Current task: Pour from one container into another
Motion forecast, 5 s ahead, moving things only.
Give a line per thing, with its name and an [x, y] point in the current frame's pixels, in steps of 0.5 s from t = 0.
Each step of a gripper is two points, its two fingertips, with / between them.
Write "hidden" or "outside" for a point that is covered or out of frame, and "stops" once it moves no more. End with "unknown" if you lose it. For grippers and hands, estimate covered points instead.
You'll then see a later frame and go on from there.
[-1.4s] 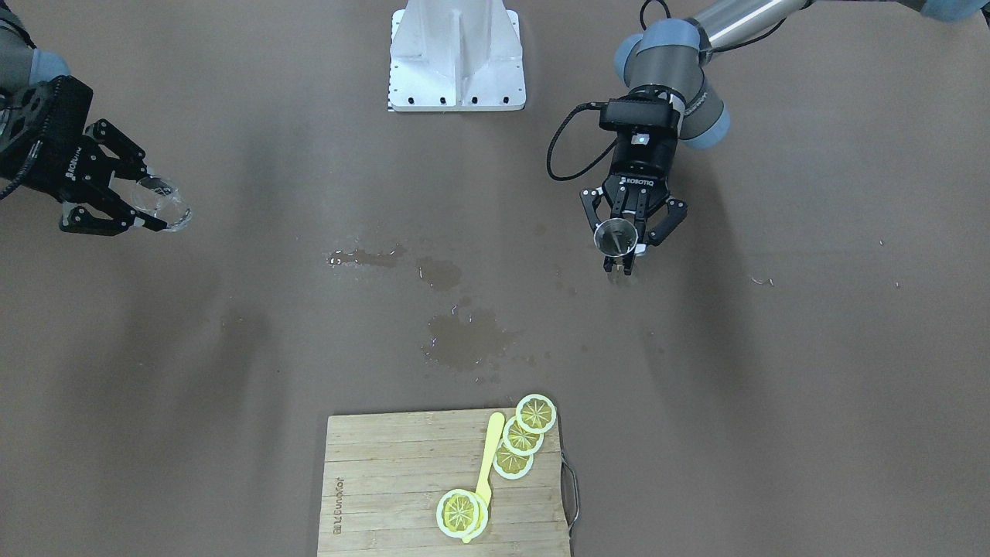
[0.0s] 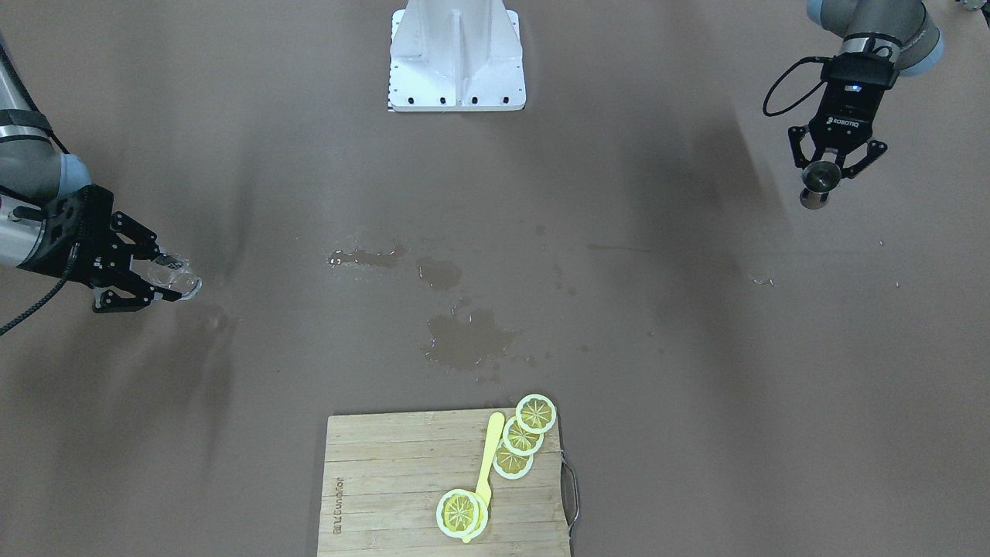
steel double-cone jigger: [818, 184] [837, 182] [851, 182] [852, 187] [847, 196] [837, 204] [828, 207] [819, 210] stops
robot's left gripper: [821, 203]/[807, 199] [854, 203]/[840, 201] [850, 197]/[837, 196] [852, 201]/[840, 201] [858, 209]/[846, 210] [837, 221]/[826, 223] [828, 225]/[816, 227] [842, 216]/[798, 222] [851, 205]/[802, 210] [871, 192]/[821, 197] [861, 180]/[810, 183]
robot's right gripper: [188, 263]/[186, 291] [195, 269]/[194, 295] [186, 262]/[185, 289] [182, 260]/[180, 286] [179, 258]/[178, 285] [176, 250]/[174, 289] [178, 241]/[177, 291] [191, 240]/[184, 293] [168, 290]/[131, 347] [96, 340]/[30, 385] [8, 350]/outside

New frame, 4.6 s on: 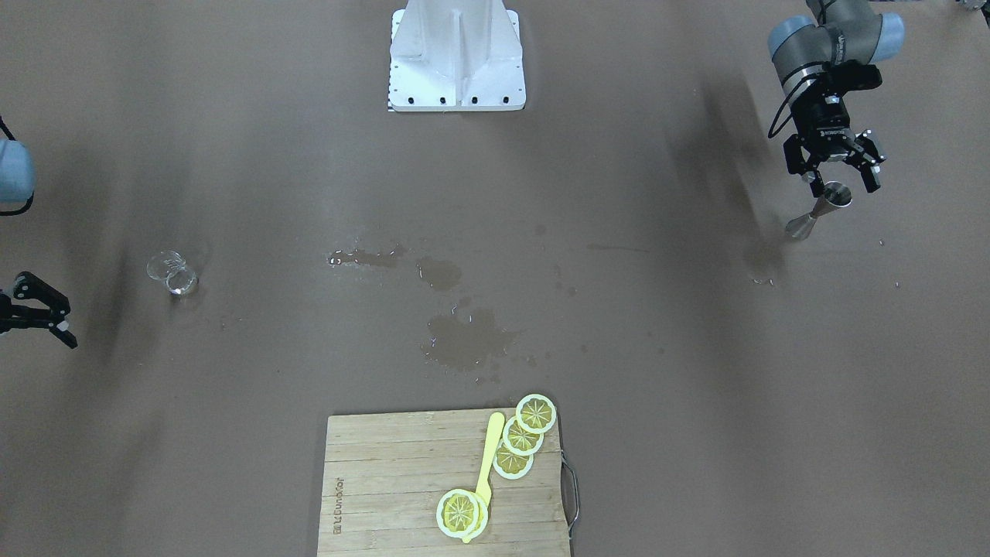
robot's left gripper: [873, 191]/[822, 196] [856, 179]/[805, 182] [787, 174]/[731, 180] [757, 169]/[695, 175] [825, 197]/[769, 208] [957, 195]/[906, 216] outside outside outside outside outside
robot's right gripper: [86, 343]/[18, 386] outside outside outside outside outside outside outside outside stops

